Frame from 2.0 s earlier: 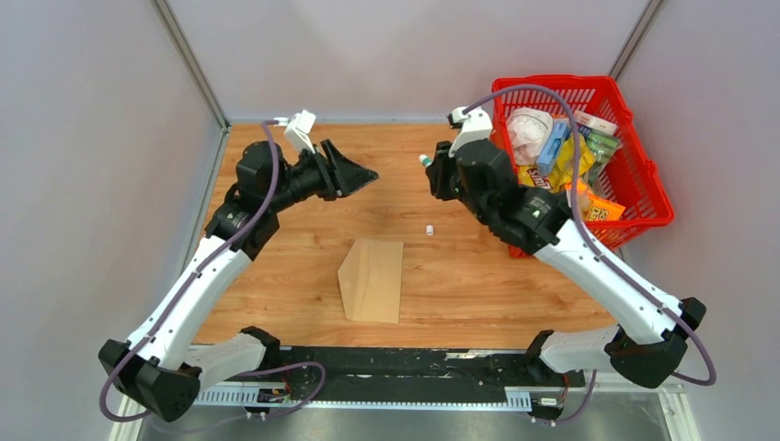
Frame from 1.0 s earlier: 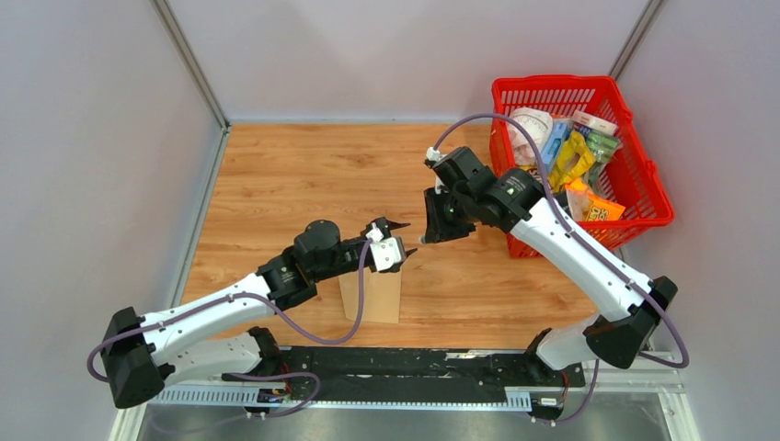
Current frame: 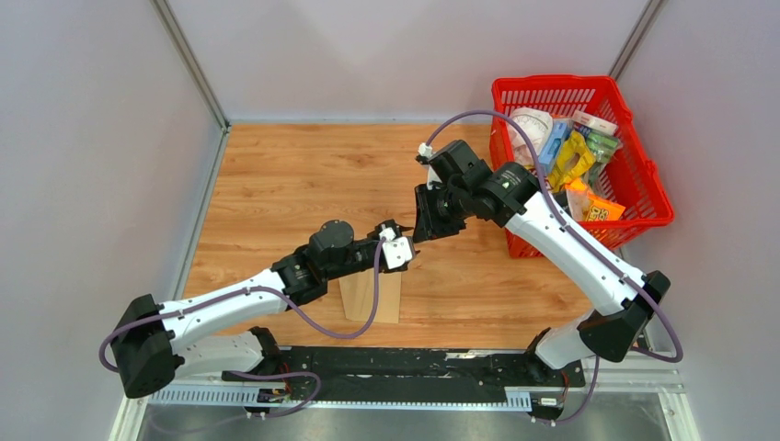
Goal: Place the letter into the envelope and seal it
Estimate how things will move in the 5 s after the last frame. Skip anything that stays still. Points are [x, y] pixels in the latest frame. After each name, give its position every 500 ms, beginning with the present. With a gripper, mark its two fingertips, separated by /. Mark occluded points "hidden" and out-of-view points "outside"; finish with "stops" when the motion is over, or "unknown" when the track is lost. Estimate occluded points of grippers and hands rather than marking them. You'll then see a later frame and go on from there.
green and white glue stick: [416, 238] hidden hidden hidden hidden hidden hidden [413, 234] [425, 222] [413, 240] [406, 251]
robot's left gripper: [414, 230]/[420, 250] [416, 236]/[418, 243] [415, 236]/[418, 243] [414, 235]/[417, 242] [413, 230]/[420, 246] [414, 233]/[417, 239] [413, 233]/[416, 239] [407, 223]/[418, 247] [358, 224]/[380, 237] [319, 265]/[343, 263] [328, 282]/[350, 279]
robot's right gripper: [416, 239]/[423, 237] [415, 238]/[421, 237] [409, 237]/[420, 236] [411, 237]/[417, 237] [412, 234]/[418, 234] [409, 236]/[416, 235] [408, 235]/[416, 234] [411, 232]/[418, 231] [425, 219]/[432, 219] [413, 240]/[420, 239] [404, 250]/[411, 249]

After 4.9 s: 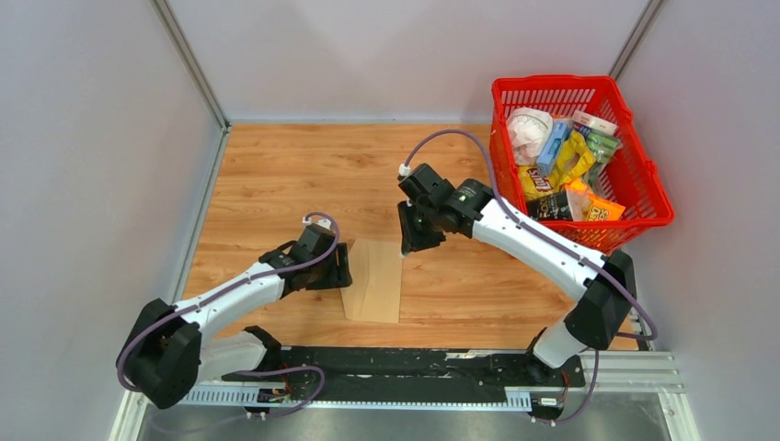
green and white glue stick: [406, 251] [405, 255] [399, 262] [387, 270] [382, 276] [380, 271] [380, 272] [379, 276] [378, 276] [379, 272] [379, 268]
robot's left gripper: [328, 282]/[350, 280] [342, 274]/[360, 272] [350, 276]/[360, 274] [358, 277]/[358, 277] stops
robot's right gripper: [405, 250]/[412, 248] [403, 255]/[409, 254] [397, 263]/[403, 262] [386, 271]/[392, 269] [380, 277]/[387, 275] [378, 272]/[384, 270] [377, 272]/[384, 270] [375, 279]/[381, 277] [374, 280]/[380, 278] [376, 269]/[382, 268] [378, 264]/[384, 263]

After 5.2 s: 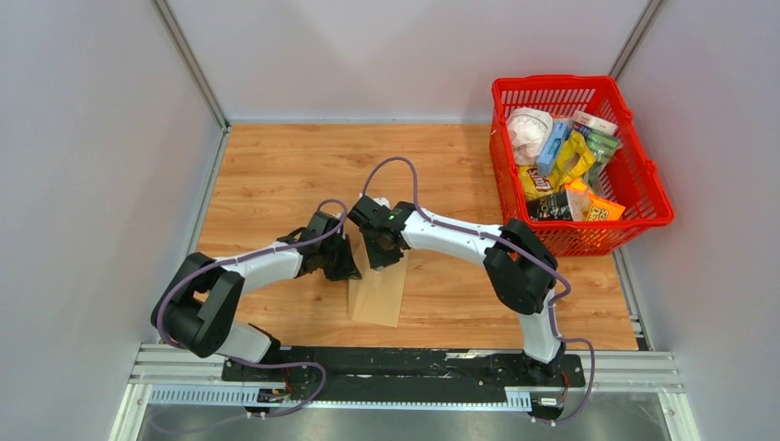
green and white glue stick: [379, 266] [378, 272] [377, 282] [374, 287] [377, 281] [380, 272] [380, 266] [381, 272] [387, 285] [394, 269] [398, 249]
robot's right gripper: [376, 267]/[382, 265] [374, 275]/[380, 273] [373, 286]/[379, 284] [371, 290]/[377, 288] [377, 283]/[383, 281] [379, 271]/[385, 269] [380, 266]/[386, 265] [378, 274]/[384, 272] [383, 289]/[389, 287] [386, 288]/[392, 286] [394, 257]/[400, 256]

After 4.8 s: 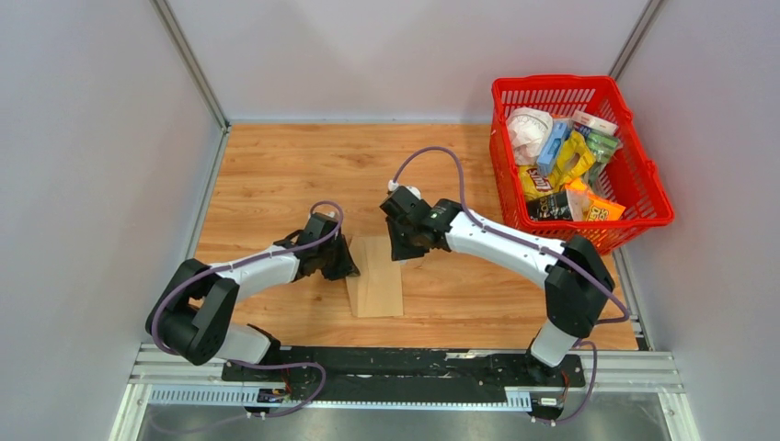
green and white glue stick: [399, 256] [397, 233] [375, 224] [365, 227] [362, 227] [357, 224] [356, 228] [355, 229] [349, 229] [338, 248] [321, 271]
robot's left gripper: [355, 273]/[358, 272] [344, 254]/[363, 247] [348, 227]/[361, 216] [353, 222]/[365, 211] [355, 223]/[364, 215] [359, 223]/[359, 223] [357, 223]/[357, 223] [354, 229]/[363, 222] [356, 229]/[359, 226] [335, 236]/[339, 234] [317, 271]/[322, 268]
robot's right gripper: [393, 259]/[400, 258] [393, 249]/[399, 249] [372, 238]/[377, 236] [361, 239]/[367, 237] [357, 234]/[363, 231] [352, 239]/[363, 234] [357, 242]/[362, 239] [354, 241]/[358, 239] [350, 239]/[354, 238] [378, 243]/[388, 241] [400, 272]/[400, 272]

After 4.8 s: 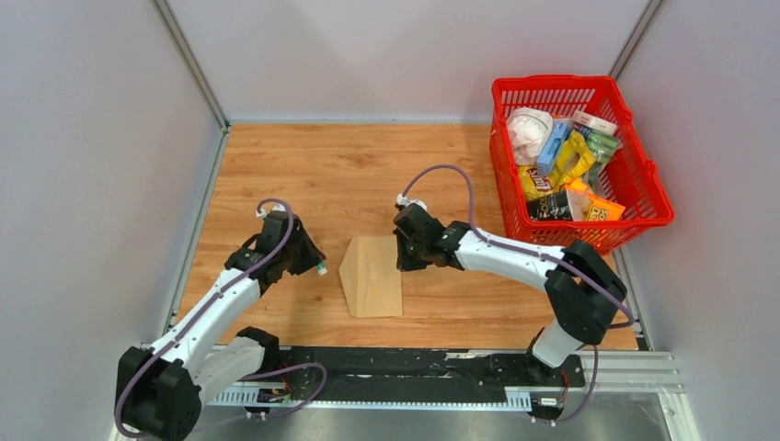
green and white glue stick: [318, 267] [326, 279] [340, 279] [355, 275] [365, 273] [366, 272] [366, 273] [365, 278] [365, 287] stops
robot's left gripper: [318, 260]/[323, 257] [324, 275]/[329, 273] [344, 270]/[349, 268] [360, 269]/[365, 267] [367, 267]/[372, 265] [367, 267]/[371, 265] [366, 267]/[371, 265] [365, 270]/[370, 269] [368, 283]/[373, 282] [367, 283]/[371, 281] [359, 281]/[364, 279]
robot's right gripper: [399, 266]/[399, 266] [403, 278]/[403, 278] [398, 275]/[398, 275] [397, 276]/[397, 276] [397, 276]/[397, 276] [385, 266]/[385, 266] [376, 272]/[376, 272] [377, 272]/[377, 272] [377, 272]/[377, 272] [376, 270]/[376, 270] [371, 266]/[371, 266]

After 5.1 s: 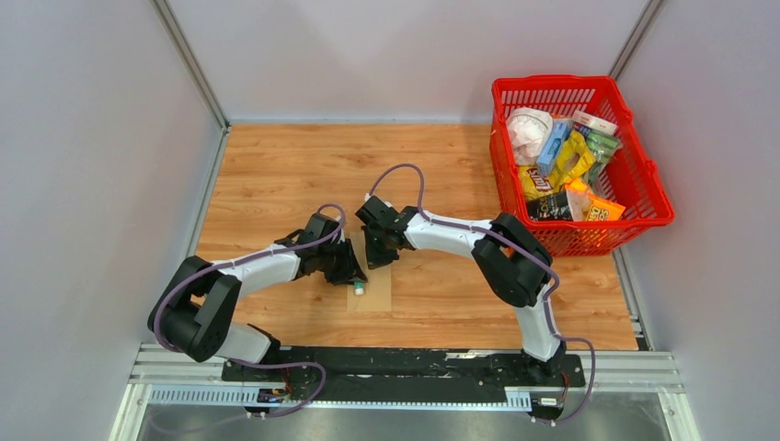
green and white glue stick: [358, 286] [356, 286] [354, 286] [344, 289] [345, 298] [344, 299] [342, 298] stops
robot's left gripper: [359, 281]/[364, 279] [357, 281]/[362, 279] [355, 281]/[360, 279] [343, 281]/[348, 280] [348, 295]/[352, 292] [344, 294]/[349, 292] [343, 293]/[348, 291] stops
robot's right gripper: [370, 266]/[370, 266] [367, 263]/[367, 263] [358, 264]/[358, 264] [359, 268]/[359, 268] [360, 269]/[360, 269] [358, 275]/[358, 275] [356, 278]/[356, 278] [356, 279]/[356, 279] [361, 276]/[361, 276] [360, 266]/[360, 266] [358, 263]/[359, 263]

